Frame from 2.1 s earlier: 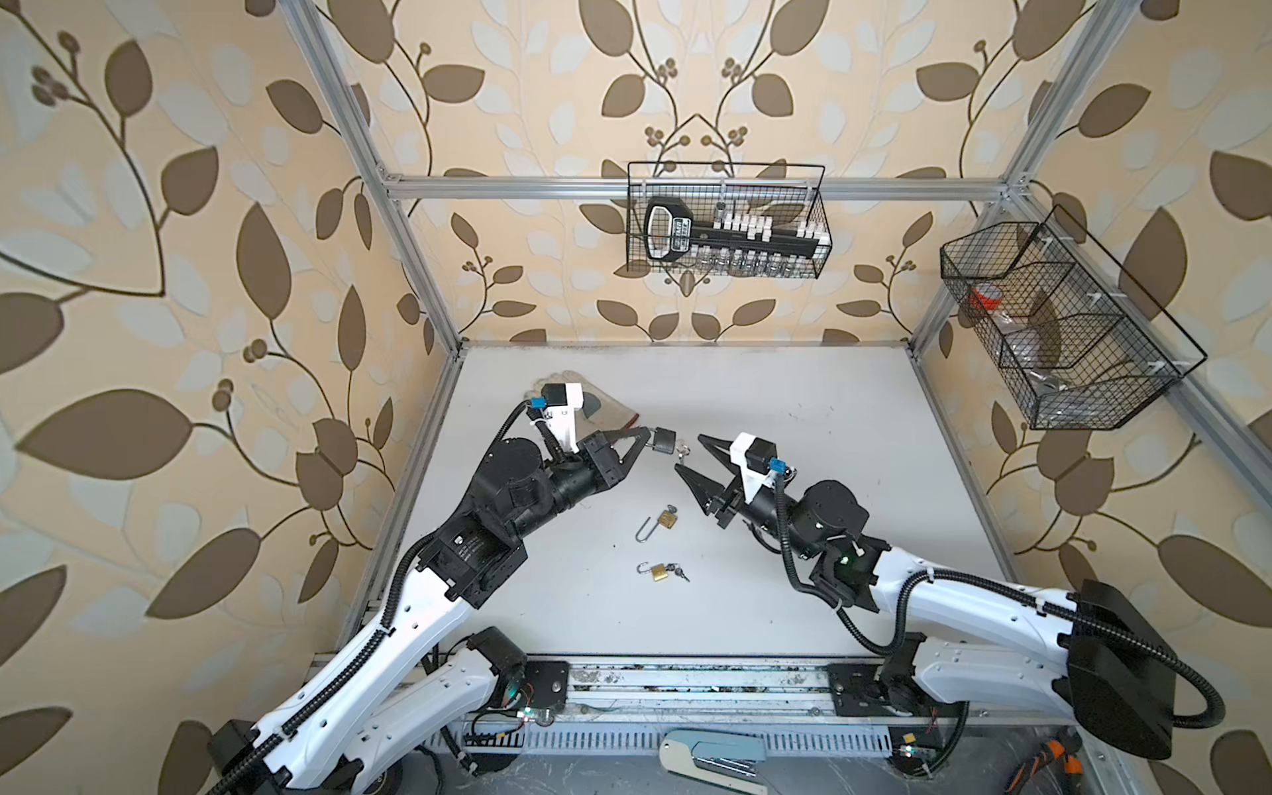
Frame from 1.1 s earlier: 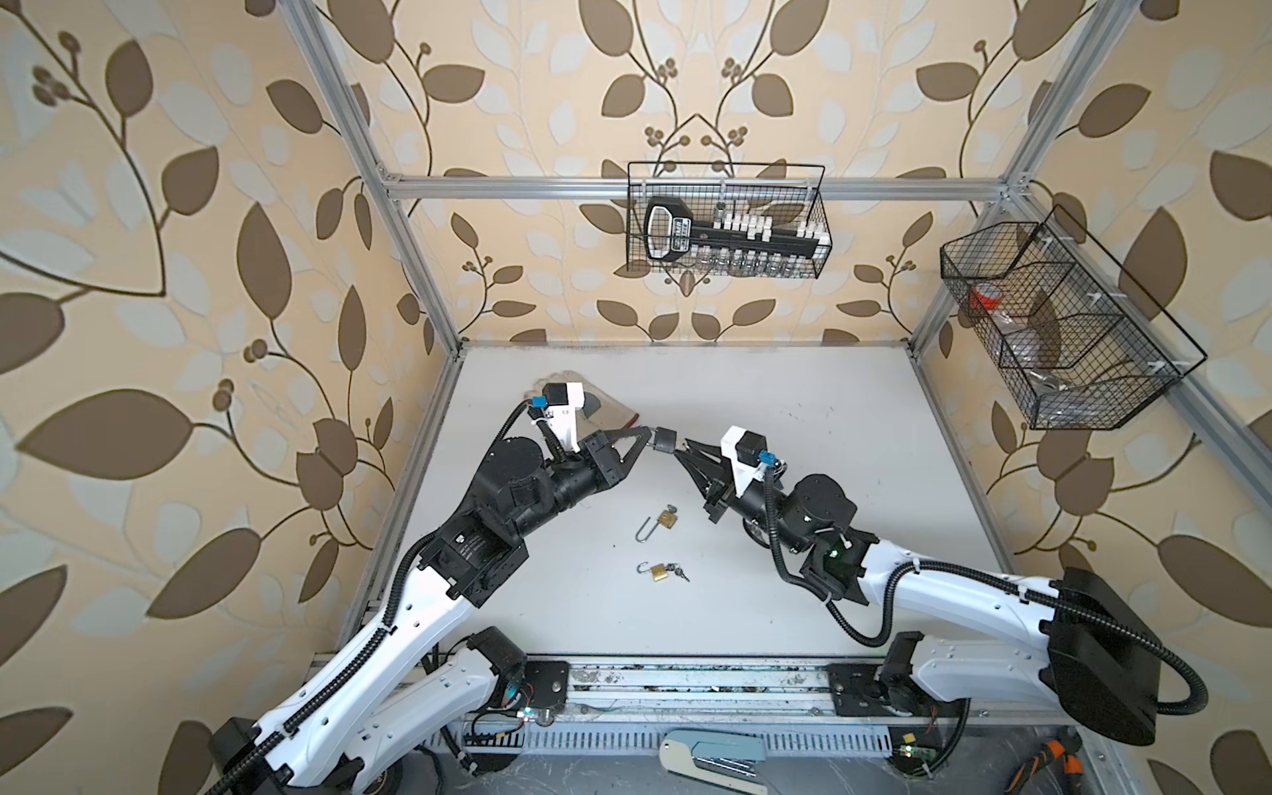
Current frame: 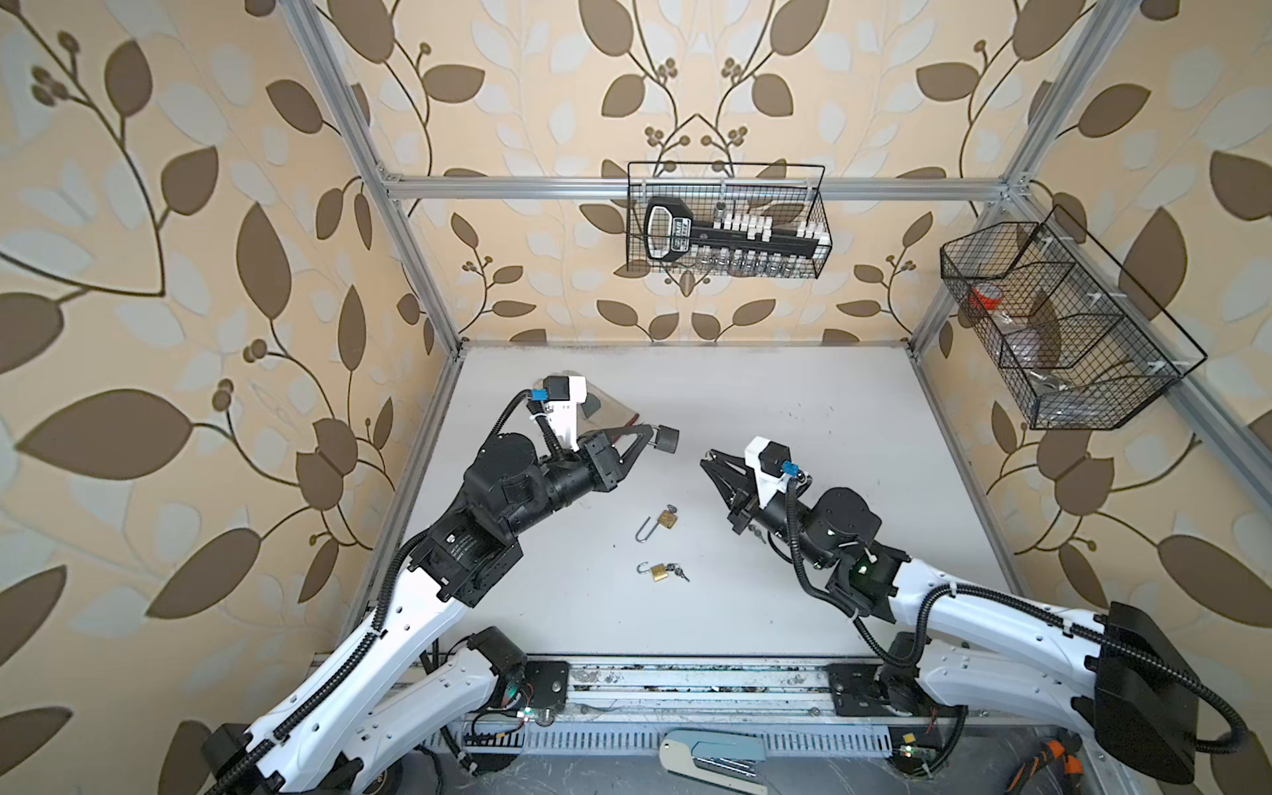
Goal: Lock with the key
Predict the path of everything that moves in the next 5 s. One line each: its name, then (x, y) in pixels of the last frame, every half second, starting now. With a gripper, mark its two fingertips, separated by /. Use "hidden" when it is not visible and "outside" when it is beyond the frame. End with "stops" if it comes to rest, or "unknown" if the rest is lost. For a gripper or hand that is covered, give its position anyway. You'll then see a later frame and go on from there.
black padlock: (662, 437) (654, 455) (646, 486) (644, 491) (643, 492) (642, 493) (649, 492) (671, 491) (694, 499) stops
bunch of silver keys: (706, 459) (719, 475) hidden hidden hidden (726, 539) stops
robot's left gripper: (648, 430)/(649, 429) (644, 450)/(646, 450) (641, 478)/(643, 478) (640, 482)/(642, 482) (637, 484)/(639, 484) (637, 485)/(639, 485) (637, 485)/(639, 485) (664, 480)/(666, 480) (689, 487)/(691, 487) stops
robot's right gripper: (703, 460)/(709, 454) (722, 481)/(729, 478) (739, 517)/(745, 515) (713, 529)/(719, 527) (724, 531)/(730, 529) (724, 532)/(730, 530) (719, 512)/(741, 504) (730, 487)/(759, 469) (696, 511)/(717, 475) (687, 508)/(702, 479) (689, 509)/(700, 487)

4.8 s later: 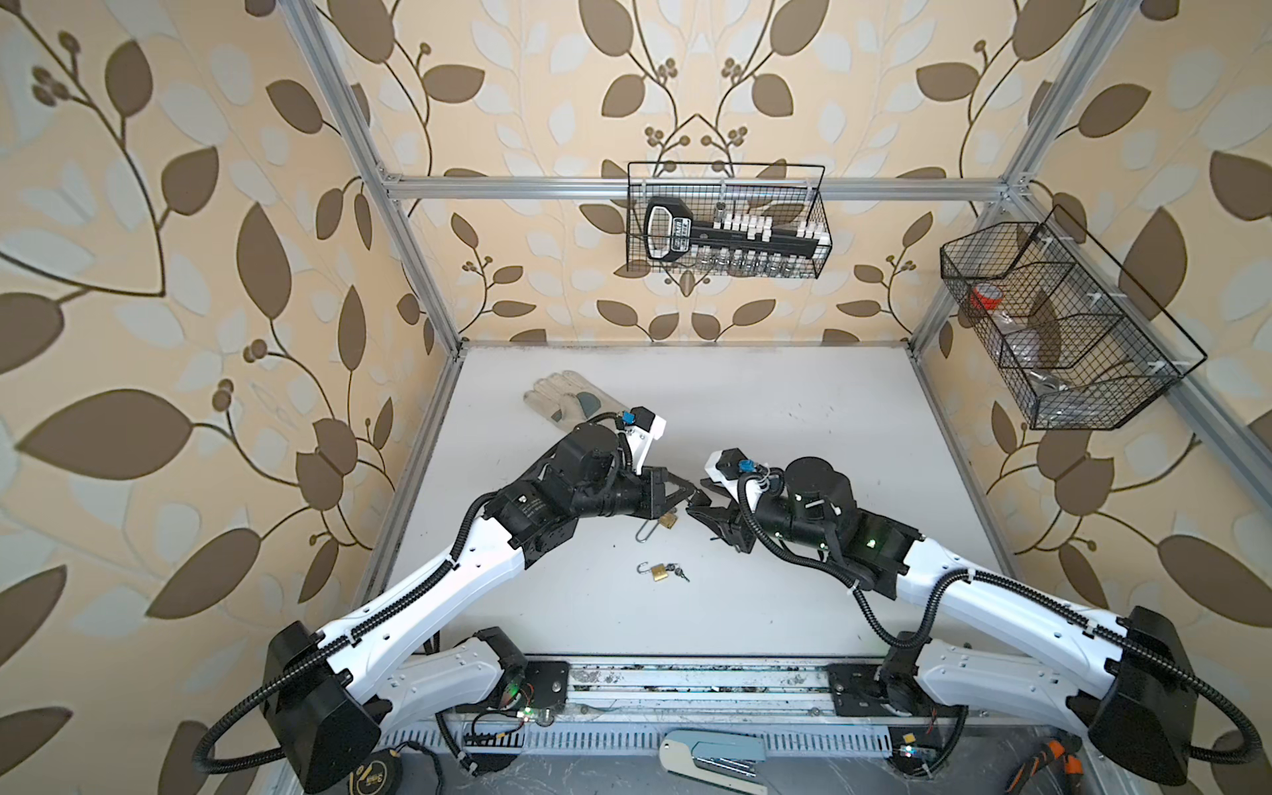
robot's left gripper: (691, 489)/(693, 489) (692, 487)/(693, 487) (649, 470)/(695, 473) (602, 501)/(655, 499) (585, 504)/(638, 499) (585, 507)/(637, 502) (589, 508)/(641, 506) (595, 508)/(644, 503) (578, 511)/(619, 494) (567, 511)/(602, 487) (556, 512)/(588, 485)
robot's right gripper: (688, 510)/(701, 485) (690, 508)/(698, 493) (712, 499)/(722, 486) (716, 497)/(727, 488) (717, 499)/(728, 491) (715, 500)/(725, 491) (710, 498)/(727, 485) (706, 503)/(724, 490) (683, 568)/(696, 551) (667, 547)/(683, 531) (669, 537)/(685, 516)

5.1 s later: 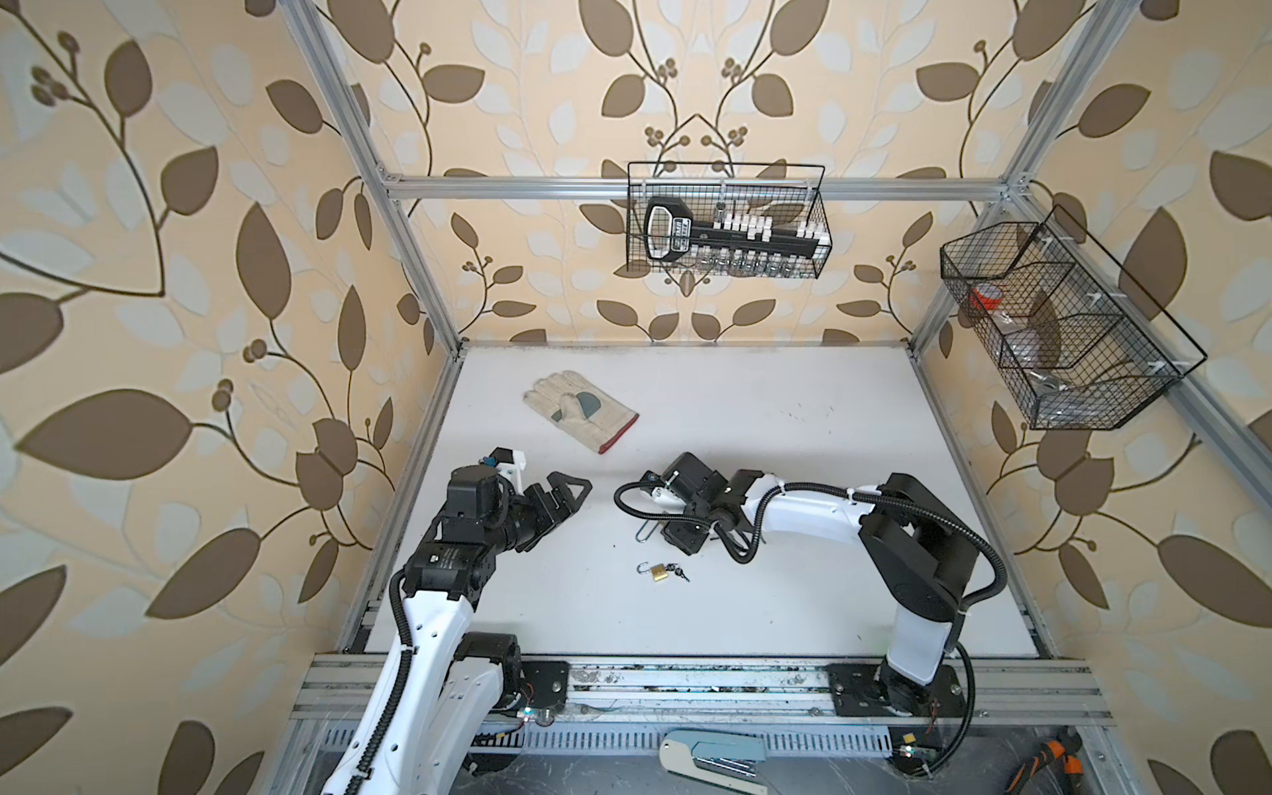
long-shackle brass padlock: (660, 523) (656, 525) hidden hidden hidden hidden hidden (680, 477) stops
robot's left gripper: (557, 513)/(589, 485) (557, 515)/(589, 487) (558, 518)/(590, 491) (560, 519)/(592, 492) (560, 519)/(592, 492) (560, 519)/(592, 492) (560, 518)/(592, 491) (571, 480)/(598, 460) (638, 452)/(657, 453) (673, 467)/(682, 473) (671, 465)/(676, 468)
robot's right gripper: (669, 539)/(685, 515) (656, 530)/(674, 503) (654, 515)/(673, 495) (657, 537)/(673, 515) (659, 538)/(674, 515) (657, 536)/(666, 518) (657, 532)/(664, 520) (681, 505)/(689, 495) (683, 508)/(687, 496) (685, 509)/(687, 497) (691, 501)/(693, 489)

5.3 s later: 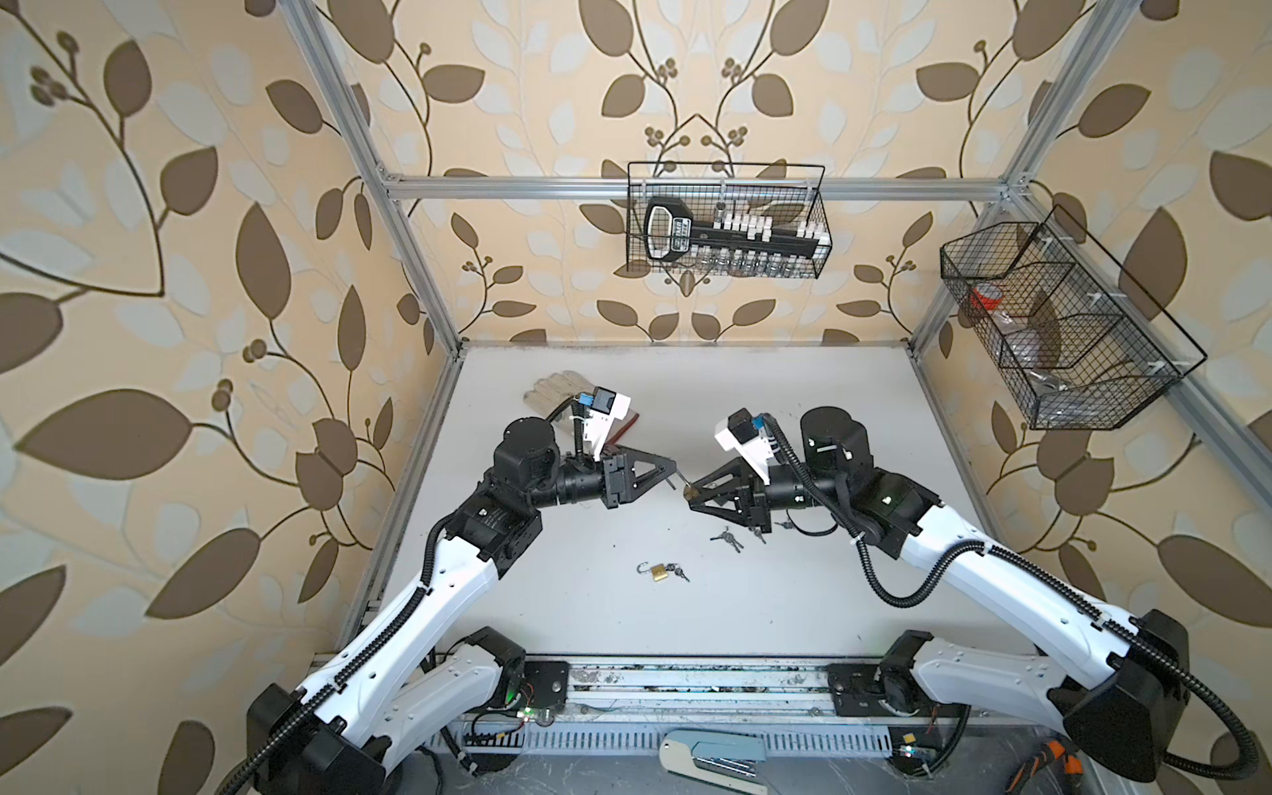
long-shackle brass padlock: (682, 483) (680, 483) (682, 477) (687, 467) stops
robot's left gripper: (670, 463)/(675, 466) (671, 464)/(674, 465) (671, 459)/(672, 459) (670, 445)/(670, 445) (683, 443)/(683, 444) (686, 444)/(686, 444) (686, 444)/(687, 444) (686, 445)/(687, 445) (686, 434)/(687, 436) stops
robot's right gripper: (691, 502)/(693, 491) (689, 505)/(691, 493) (691, 499)/(693, 487) (725, 474)/(737, 447) (726, 468)/(728, 444) (711, 478)/(713, 460) (708, 479)/(709, 467) (706, 477)/(707, 472) (708, 472)/(707, 467) stops

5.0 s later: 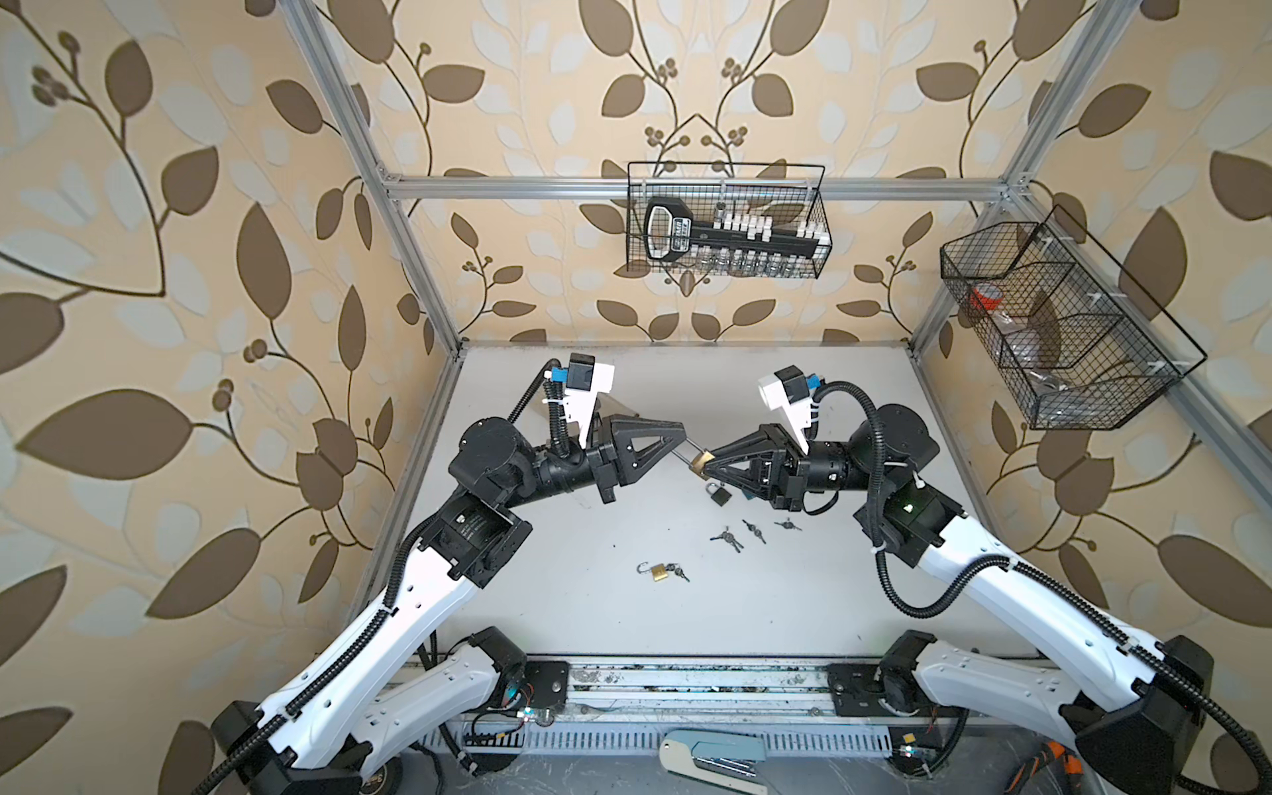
long-shackle brass padlock: (694, 459) (698, 459) (700, 459) (683, 479) (669, 472) (668, 469) (668, 469) (668, 467) (668, 465) (668, 467) (636, 484)
robot's left gripper: (687, 434)/(687, 435) (693, 434)/(694, 435) (700, 437)/(700, 439) (672, 454)/(674, 455) (663, 449)/(665, 449) (660, 447)/(661, 447) (660, 447)/(662, 447) (660, 446)/(662, 446) (660, 443)/(662, 444) (660, 445)/(661, 446) (632, 462)/(634, 462)
robot's right gripper: (705, 465)/(703, 461) (706, 466)/(704, 461) (706, 466)/(705, 461) (727, 471)/(735, 451) (688, 503)/(701, 481) (677, 499)/(687, 484) (676, 492)/(684, 479) (678, 488)/(682, 482) (682, 484)/(683, 483) (690, 506)/(690, 505) (704, 523)/(705, 522)

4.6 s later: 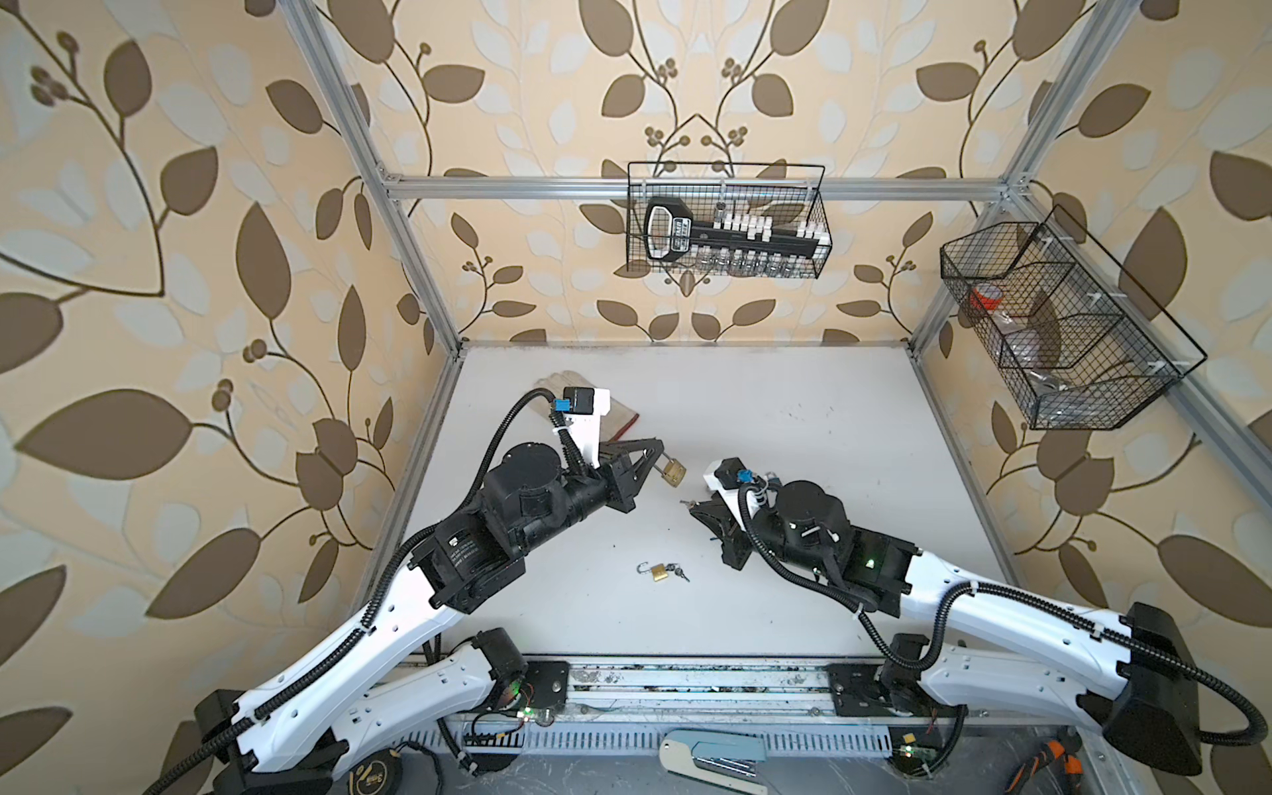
long-shackle brass padlock: (668, 467) (633, 491) (618, 517) (618, 520) (621, 519) (622, 517) (661, 505) (692, 505) (692, 503) (695, 499) (719, 487)
small padlock key: (690, 505) (700, 515) hidden hidden hidden (698, 543) stops
robot's left gripper: (659, 445)/(661, 446) (630, 467)/(632, 467) (613, 499)/(615, 499) (612, 500)/(614, 500) (615, 502)/(617, 501) (614, 498)/(616, 497) (665, 485)/(666, 484) (688, 482)/(689, 482) (687, 480)/(688, 480) (681, 477)/(693, 475) (625, 479)/(671, 478)
robot's right gripper: (691, 509)/(692, 508) (706, 530)/(707, 530) (686, 531)/(687, 530) (690, 533)/(691, 532) (699, 548)/(700, 547) (697, 545)/(710, 537) (713, 505)/(737, 480) (687, 516)/(709, 488) (685, 510)/(698, 493) (690, 508)/(699, 496) (722, 498)/(733, 488)

